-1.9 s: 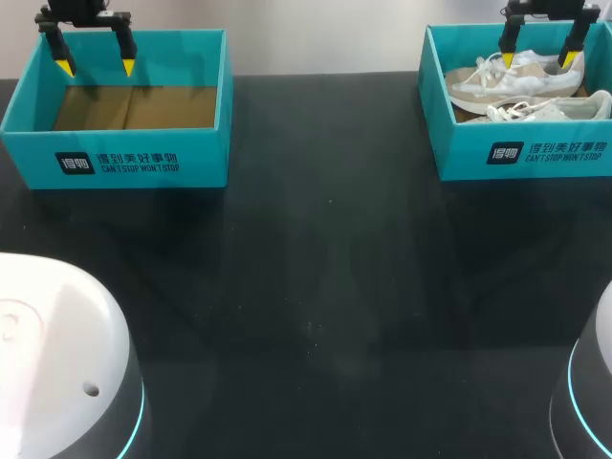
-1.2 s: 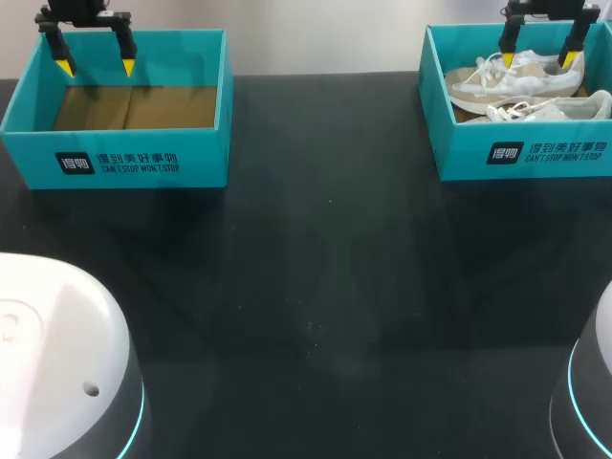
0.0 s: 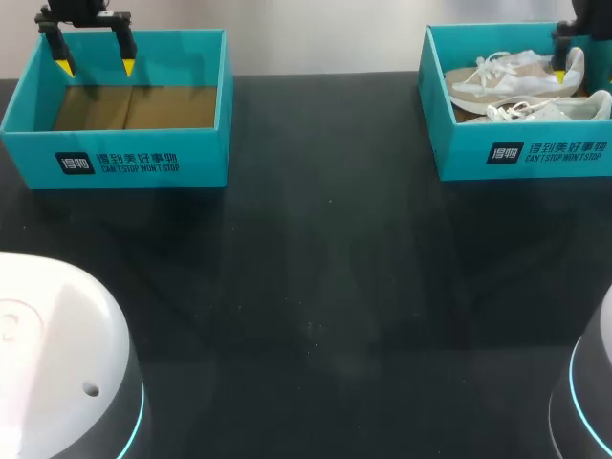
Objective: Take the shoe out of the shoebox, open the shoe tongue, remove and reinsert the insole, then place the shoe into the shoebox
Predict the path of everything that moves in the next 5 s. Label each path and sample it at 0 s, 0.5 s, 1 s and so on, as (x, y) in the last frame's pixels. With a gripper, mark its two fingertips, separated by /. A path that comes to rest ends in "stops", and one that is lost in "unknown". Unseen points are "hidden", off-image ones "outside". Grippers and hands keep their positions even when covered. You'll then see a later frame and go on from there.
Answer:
white sneaker: (539, 124) (539, 124) (539, 124) (539, 124) (539, 124) (538, 122) (535, 118) (533, 115) (535, 105) (539, 86) (544, 56)
robot's right gripper: (559, 90)/(606, 86) (575, 98)/outside (583, 105)/outside (587, 108)/outside (581, 119)/outside (580, 125)/outside (584, 130)/outside (593, 131)/(599, 130) (599, 121)/(606, 121) outside outside

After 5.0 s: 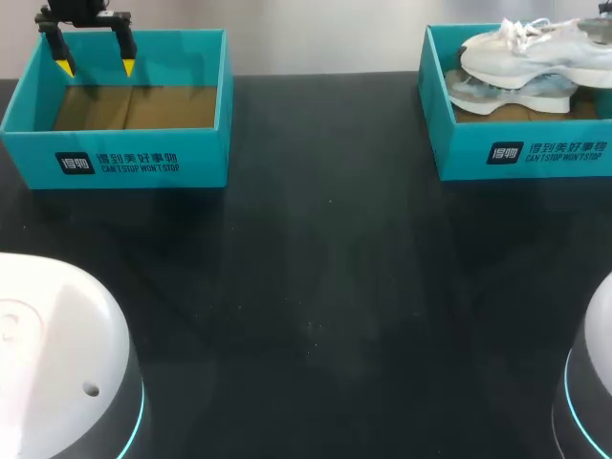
white sneaker: (544, 56) (530, 59) (523, 72) (509, 95) (472, 144) (444, 179) (392, 225) (348, 275) (323, 296) (314, 298) (310, 309)
robot's right gripper: outside outside outside (607, 93)/outside (569, 141)/(578, 140) (539, 173)/(549, 172) (495, 211)/(504, 209) (442, 269)/(451, 267) (423, 283)/(432, 282) (410, 286)/(419, 285) (406, 295)/(414, 294)

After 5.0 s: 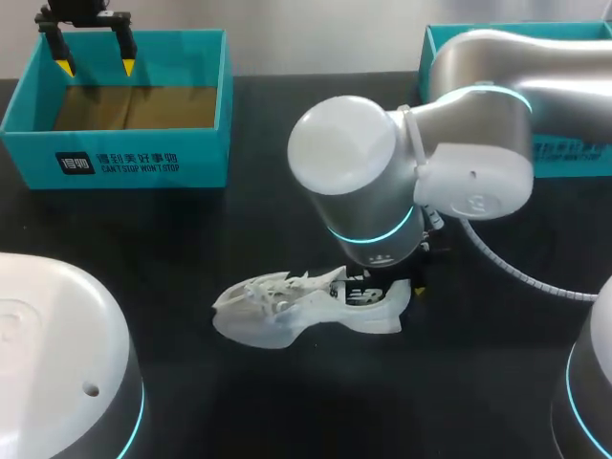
white sneaker: (310, 309) (305, 317) stops
robot's right gripper: (406, 295)/(414, 294) (399, 308)/(407, 307) (390, 312)/(398, 311) (368, 309)/(414, 303) (363, 289)/(420, 276) (388, 286)/(439, 265) (423, 261)/(458, 238) (453, 278)/(468, 262) (468, 274)/(480, 253) (489, 289)/(495, 254) (483, 317)/(484, 271)

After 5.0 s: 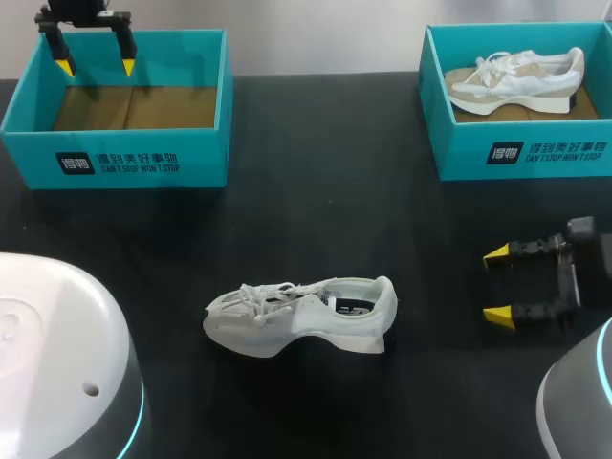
robot's right gripper: (483, 317)/(484, 271) (479, 328)/(481, 281) (474, 328)/(476, 282) (466, 333)/(468, 287) (450, 334)/(453, 288) (425, 338)/(431, 292) (419, 341)/(426, 295) (399, 342)/(411, 298) (383, 343)/(395, 302) (372, 343)/(384, 303) (361, 344)/(372, 303)

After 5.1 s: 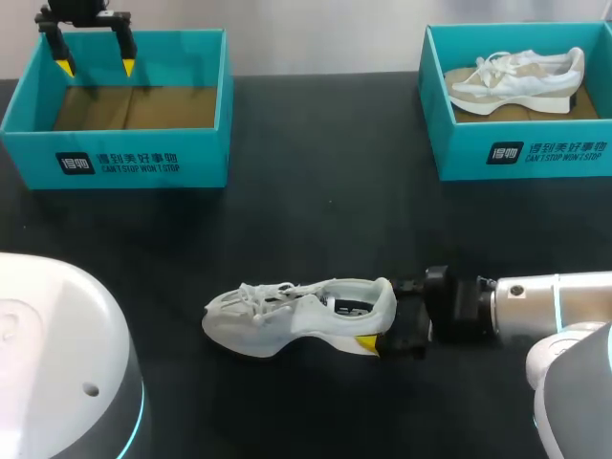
robot's left gripper: (78, 80)/(128, 79) (78, 80)/(128, 79) (78, 80)/(128, 79) (78, 80)/(128, 79) (78, 80)/(128, 79) (78, 80)/(128, 79) (78, 80)/(128, 79) (94, 77)/(144, 74) (166, 102)/(218, 104) (192, 127)/(245, 130) (194, 130)/(246, 134)
robot's right gripper: (358, 345)/(369, 304) (351, 346)/(361, 306) (351, 342)/(360, 301) (353, 341)/(360, 299) (351, 339)/(357, 300) (357, 332)/(360, 293) stops

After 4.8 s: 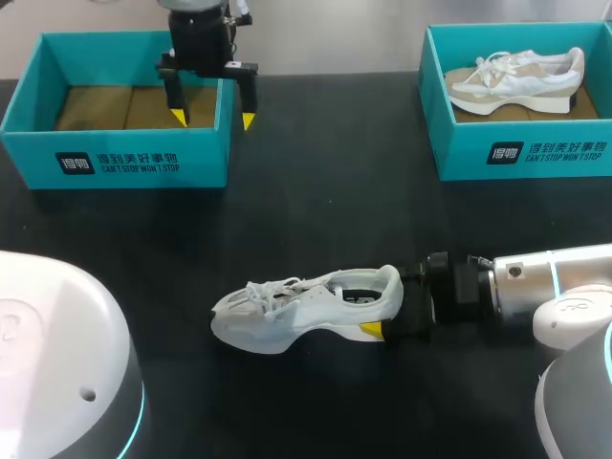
robot's left gripper: (191, 129)/(243, 131) (235, 141)/(288, 148) (256, 141)/(308, 148) (263, 153)/(316, 161) (275, 190)/(331, 192) (268, 204)/(326, 204) (296, 240)/(353, 239) (292, 261)/(349, 262) (297, 283)/(352, 286) (298, 292)/(349, 297) (291, 305)/(340, 313)

